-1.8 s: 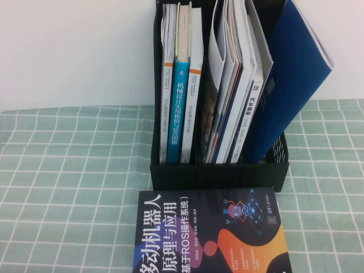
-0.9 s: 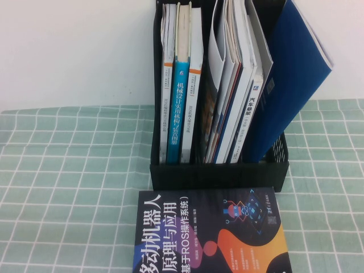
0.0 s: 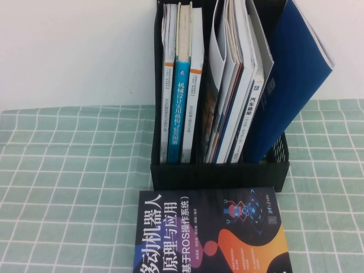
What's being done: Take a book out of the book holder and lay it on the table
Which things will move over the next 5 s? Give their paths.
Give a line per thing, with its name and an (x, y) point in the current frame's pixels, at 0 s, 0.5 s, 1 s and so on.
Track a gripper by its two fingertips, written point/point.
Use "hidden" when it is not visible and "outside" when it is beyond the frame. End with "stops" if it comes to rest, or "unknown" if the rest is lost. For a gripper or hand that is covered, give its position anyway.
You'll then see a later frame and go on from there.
white and grey robotics brochure: (292, 78) (292, 78) (292, 78) (292, 78) (292, 78) (292, 78) (291, 78) (291, 79) (293, 80) hidden (344, 31)
dark blue booklet: (286, 82) (286, 82) (286, 82) (286, 82) (286, 82) (286, 82) (266, 82) (250, 82) (254, 82) (263, 82) (274, 80)
robot's left gripper: outside outside (227, 70)/(227, 70) outside (314, 77)/(314, 77) (358, 84)/(358, 84) (306, 71)/(306, 71) (306, 71)/(306, 71) (307, 71)/(307, 71) (348, 15)/(348, 15) outside
robot's right gripper: outside outside outside outside outside outside (332, 123)/(351, 113) (290, 110)/(308, 105) (297, 93)/(297, 93) (327, 40)/(328, 40) outside

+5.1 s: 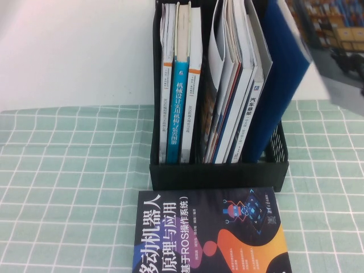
white and grey robotics brochure: (344, 31) (318, 43) (293, 57) (219, 162) (202, 213) (208, 224) (214, 234) stops
dark blue booklet: (276, 80) (283, 82) (287, 82) stops
robot's left gripper: outside outside (89, 110)/(89, 110) (168, 204)/(168, 204) (165, 204)/(165, 204) (160, 206)/(160, 206) (156, 196)/(156, 196) (87, 175)/(87, 175) (103, 248)/(103, 248) (163, 233)/(163, 233) (153, 230)/(153, 230)
robot's right gripper: outside outside (341, 46)/(342, 44) (218, 145)/(218, 143) (168, 253)/(168, 252) (181, 268)/(181, 262) outside/(177, 268) (243, 122)/(244, 120) outside outside outside

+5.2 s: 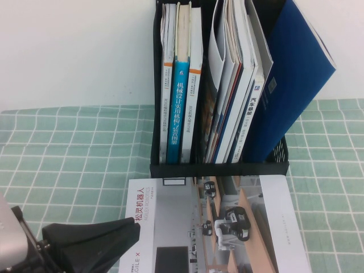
robot's left gripper: (152, 230)/(152, 230) (144, 234)/(144, 234) (17, 160)/(17, 160) (2, 266)/(2, 266) (7, 271)/(7, 271) stops

